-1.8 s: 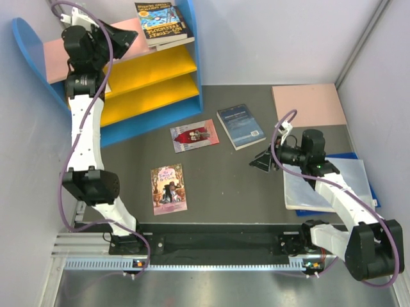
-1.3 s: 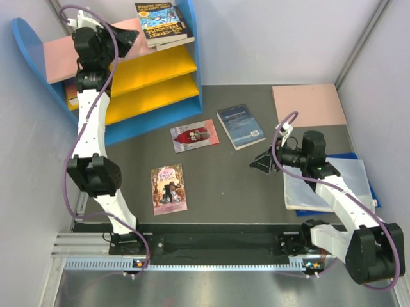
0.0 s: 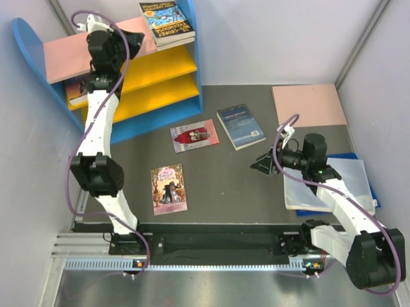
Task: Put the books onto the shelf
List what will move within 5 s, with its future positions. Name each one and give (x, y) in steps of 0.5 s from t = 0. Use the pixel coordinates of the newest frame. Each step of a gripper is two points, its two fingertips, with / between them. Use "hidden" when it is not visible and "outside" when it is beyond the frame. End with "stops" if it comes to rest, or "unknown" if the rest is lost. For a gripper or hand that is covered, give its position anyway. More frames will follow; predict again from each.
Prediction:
pink illustrated book: (168, 189) (168, 189) (168, 189) (168, 189) (168, 189) (167, 189) (167, 188) (167, 188) (165, 188) (168, 184) (180, 168)
robot's left gripper: (141, 34)/(141, 34) (139, 69)/(139, 69) (157, 163)/(157, 163) (162, 189)/(162, 189) (161, 190)/(161, 190) (163, 189)/(163, 189) (165, 188)/(165, 188) (164, 188)/(164, 188) (164, 187)/(164, 187) (153, 180)/(167, 168) (163, 174)/(174, 166)
robot's right gripper: (251, 165)/(256, 160) (239, 155)/(246, 151) (200, 171)/(205, 169) (175, 183)/(181, 182) (174, 180)/(181, 179) (171, 179)/(177, 178) (168, 179)/(172, 178) (168, 180)/(173, 179) (166, 186)/(171, 184) (175, 186)/(175, 186) (193, 156)/(193, 156)

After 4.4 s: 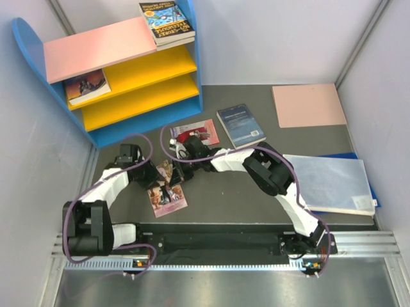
pink illustrated book: (165, 188) (177, 172) (188, 159) (187, 156) (186, 150) (184, 133) (179, 88) (179, 34) (176, 2) (166, 8) (162, 8)
robot's left gripper: (159, 185)/(165, 180) (155, 166)/(168, 158) (170, 173)/(177, 168) (175, 176)/(182, 172) (182, 178)/(187, 176) (183, 163)/(183, 163) (177, 122)/(177, 122) (185, 68)/(185, 68) (170, 21)/(170, 21) (158, 25)/(158, 25) (157, 26)/(157, 26)
robot's right gripper: (170, 187)/(170, 187) (191, 162)/(191, 162) (192, 157)/(192, 157) (191, 153)/(191, 153) (190, 151)/(190, 151) (192, 146)/(193, 145) (206, 163)/(214, 161) (205, 173)/(213, 170) (203, 172)/(211, 168) (202, 176)/(210, 172) (202, 177)/(210, 173)

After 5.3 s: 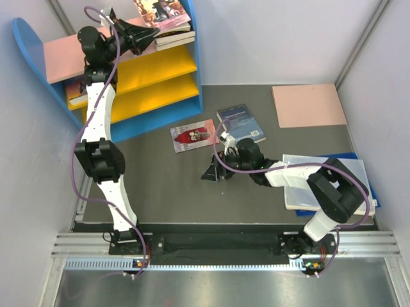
pink illustrated book: (160, 8) (161, 11) (161, 15) (161, 19) stops
robot's left gripper: (158, 29)/(158, 29) (159, 37)/(155, 18) (159, 39)/(157, 22) (150, 46)/(157, 32) (137, 52)/(148, 40) (138, 38)/(138, 38) (142, 37)/(142, 37) (148, 32)/(148, 32) (146, 31)/(146, 31) (142, 36)/(142, 36) (140, 35)/(140, 35)

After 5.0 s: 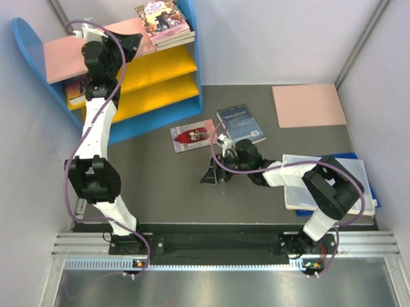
robot's left gripper: (140, 35)/(140, 35) (149, 29)/(149, 29) (147, 27)/(147, 27) (138, 37)/(138, 37) (142, 36)/(142, 36) (135, 35)/(135, 35) (141, 33)/(141, 33) (141, 24)/(141, 24) (140, 32)/(140, 32) (127, 56)/(127, 56) (170, 100)/(170, 100)
robot's right gripper: (200, 181)/(208, 177) (200, 181)/(208, 177) (200, 182)/(208, 178) (200, 183)/(208, 179) (199, 183)/(207, 178) (199, 183)/(207, 178) (199, 183)/(207, 179) (199, 183)/(207, 179) (199, 183)/(207, 179) (201, 179)/(210, 175) (226, 148)/(240, 146)

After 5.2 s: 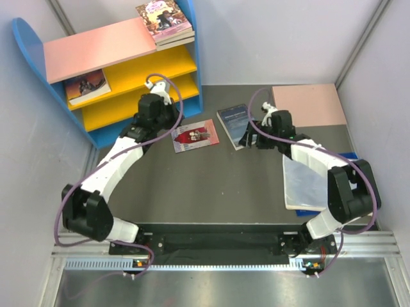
dark blue paperback: (241, 127) (241, 127) (241, 127) (243, 126) (245, 124) (247, 124) (250, 124) stops
robot's left gripper: (184, 117)/(184, 117) (220, 136)/(222, 136) (222, 133)/(231, 130) (227, 130)/(234, 127) (230, 124)/(237, 121) (234, 128)/(240, 125) (237, 130)/(248, 124) (238, 134)/(249, 131) (239, 129)/(249, 127) (233, 124)/(245, 121) (231, 119)/(246, 115)
robot's right gripper: (240, 143)/(254, 143) (250, 122)/(250, 122) (258, 130)/(258, 130) (257, 131)/(257, 131) stops

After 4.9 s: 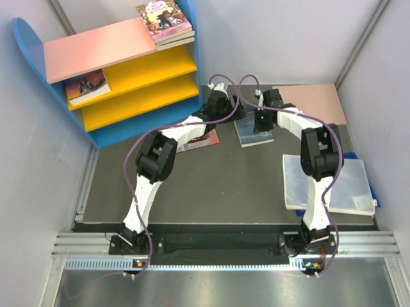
dark blue paperback: (252, 125) (252, 125) (252, 125) (251, 124) (252, 122) (249, 124) (243, 132) (237, 137) (235, 139) (230, 142) (226, 144)
robot's left gripper: (231, 117)/(246, 114) (231, 124)/(245, 120) (232, 125)/(246, 121) (237, 119)/(250, 114) (241, 119)/(253, 115) (248, 128)/(248, 128) (245, 135)/(245, 135) (246, 135)/(246, 135) (245, 140)/(245, 140) (242, 145)/(242, 145) (240, 147)/(240, 147)
robot's right gripper: (254, 132)/(254, 132) (269, 130)/(269, 130) (269, 123)/(269, 123) (266, 123)/(266, 123) (265, 123)/(265, 123) (262, 124)/(262, 124) (263, 135)/(272, 136) (256, 142)/(262, 144) (249, 143)/(250, 148) (242, 143)/(242, 148) (236, 146)/(236, 146)

